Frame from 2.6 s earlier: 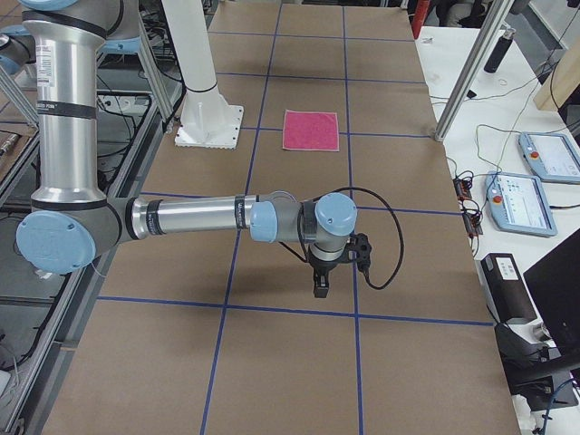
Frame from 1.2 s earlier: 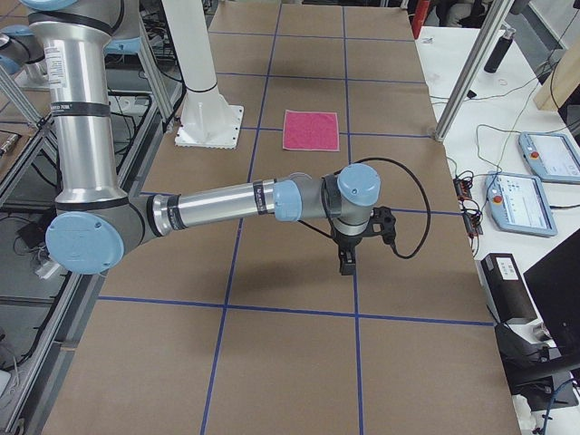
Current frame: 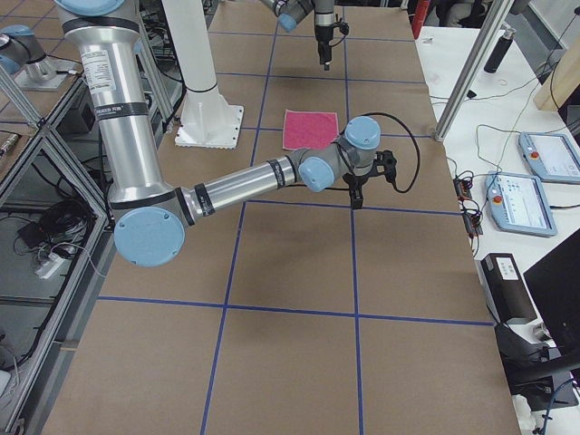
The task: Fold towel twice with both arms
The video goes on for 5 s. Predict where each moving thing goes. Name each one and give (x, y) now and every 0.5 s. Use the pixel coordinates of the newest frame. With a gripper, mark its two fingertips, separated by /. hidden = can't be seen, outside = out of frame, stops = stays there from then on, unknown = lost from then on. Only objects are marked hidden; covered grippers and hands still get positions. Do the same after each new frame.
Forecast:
robot's left gripper: (320, 64)/(324, 70) (299, 90)/(305, 95) (289, 102)/(294, 109) (287, 106)/(292, 112) (286, 109)/(289, 114) (286, 110)/(289, 114) (287, 113)/(287, 113) (288, 112)/(288, 112) (295, 109)/(295, 109) (301, 107)/(301, 107) (304, 105)/(304, 105)
robot's right gripper: (350, 179)/(353, 204) (337, 159)/(335, 182) (333, 152)/(331, 175) (333, 149)/(331, 172) (333, 149)/(331, 172) (333, 150)/(331, 173) (332, 151)/(330, 174) (324, 148)/(320, 169) (316, 137)/(309, 157) (307, 130)/(299, 149) (300, 124)/(292, 142)

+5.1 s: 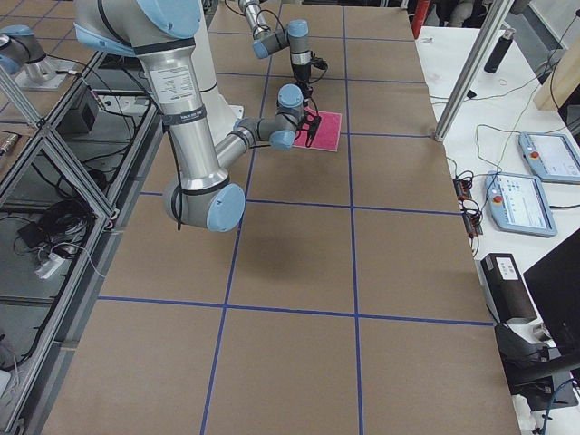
pink and grey towel: (314, 130) (315, 130) (316, 130) (316, 130) (316, 130) (317, 129) (318, 129) (319, 129) (322, 129) (325, 129) (327, 130)
robot's left gripper: (304, 105)/(304, 105) (306, 104)/(306, 104) (306, 104)/(306, 104) (306, 104)/(306, 104) (306, 104)/(306, 104) (306, 104)/(306, 104) (306, 104)/(306, 104) (306, 104)/(306, 104) (313, 101)/(313, 101) (324, 105)/(324, 105) (334, 103)/(334, 103)
robot's right gripper: (300, 124)/(291, 142) (294, 125)/(284, 142) (289, 127)/(277, 142) (288, 129)/(276, 143) (288, 131)/(278, 143) (287, 132)/(281, 139) (285, 134)/(283, 137) (286, 129)/(286, 129) (295, 127)/(295, 127) (308, 132)/(308, 132) (319, 131)/(319, 131)

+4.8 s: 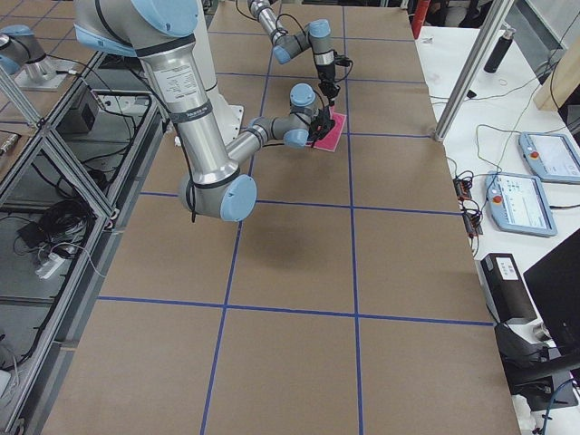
robot's left gripper: (331, 104)/(331, 104) (336, 103)/(336, 103) (337, 106)/(337, 106) (337, 106)/(337, 107) (337, 107)/(337, 107) (333, 104)/(342, 107) (335, 98)/(347, 102) (340, 90)/(353, 93) stops
robot's right gripper: (315, 131)/(315, 131) (324, 132)/(324, 132) (327, 133)/(327, 134) (329, 133)/(329, 134) (331, 133)/(331, 133) (339, 128)/(329, 138) (342, 125)/(327, 140) (332, 127)/(317, 141) (321, 130)/(306, 140) (319, 132)/(308, 142) (319, 132)/(311, 143)

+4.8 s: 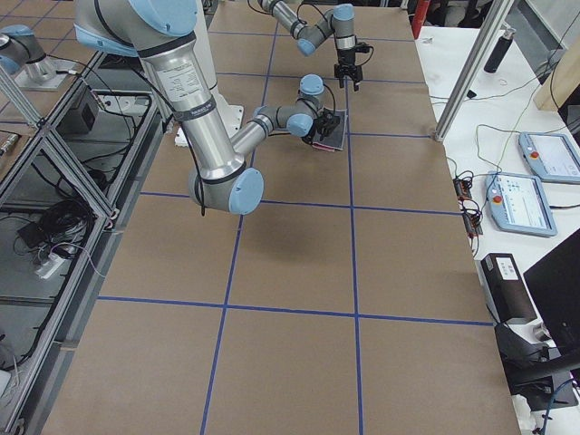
pink and grey towel: (330, 130) (330, 130) (330, 130) (330, 130) (329, 130) (328, 130) (327, 130) (319, 128) (307, 125) (301, 123) (300, 121)
robot's right gripper: (319, 132)/(310, 142) (321, 134)/(313, 144) (324, 137)/(317, 146) (324, 137)/(318, 145) (321, 137)/(318, 142) (318, 138)/(317, 139) (313, 135)/(313, 135) (299, 124)/(299, 124) (282, 116)/(282, 116) (278, 109)/(278, 109) (281, 102)/(281, 102)

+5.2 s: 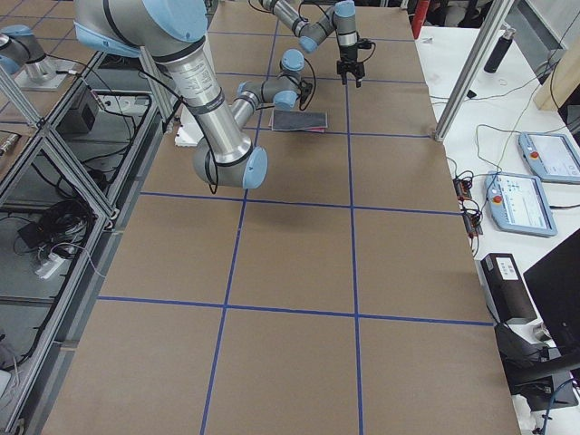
robot's left gripper: (344, 83)/(357, 86) (341, 82)/(354, 84) (325, 83)/(337, 85) (290, 95)/(299, 99) (273, 102)/(281, 106) (270, 105)/(277, 110) (269, 108)/(275, 112) (269, 110)/(274, 113) (270, 111)/(274, 113) (272, 111)/(272, 111) (283, 103)/(283, 103)
robot's right gripper: (284, 97)/(280, 104) (298, 85)/(288, 101) (327, 99)/(318, 118) (343, 118)/(336, 138) (346, 123)/(338, 143) stops

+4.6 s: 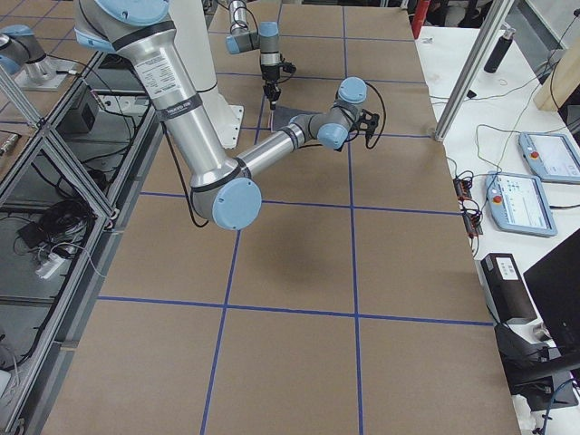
pink and grey towel: (299, 120) (303, 119) (307, 119) (311, 119) (315, 119) (318, 119) stops
robot's left gripper: (272, 109)/(272, 109) (292, 101)/(292, 101) (315, 99)/(315, 99) (319, 100)/(319, 100) (327, 107)/(327, 107) (335, 106)/(335, 106) (335, 110)/(342, 111) (337, 104)/(352, 104) (344, 87)/(357, 88) (344, 65)/(354, 67) (344, 63)/(354, 64)
robot's right gripper: (347, 127)/(339, 147) (347, 127)/(339, 147) (347, 128)/(339, 148) (347, 129)/(339, 149) (347, 130)/(339, 149) (346, 129)/(339, 149) (345, 130)/(338, 149) (345, 127)/(338, 146) (342, 111)/(339, 130) (336, 106)/(338, 125) (332, 110)/(337, 125)

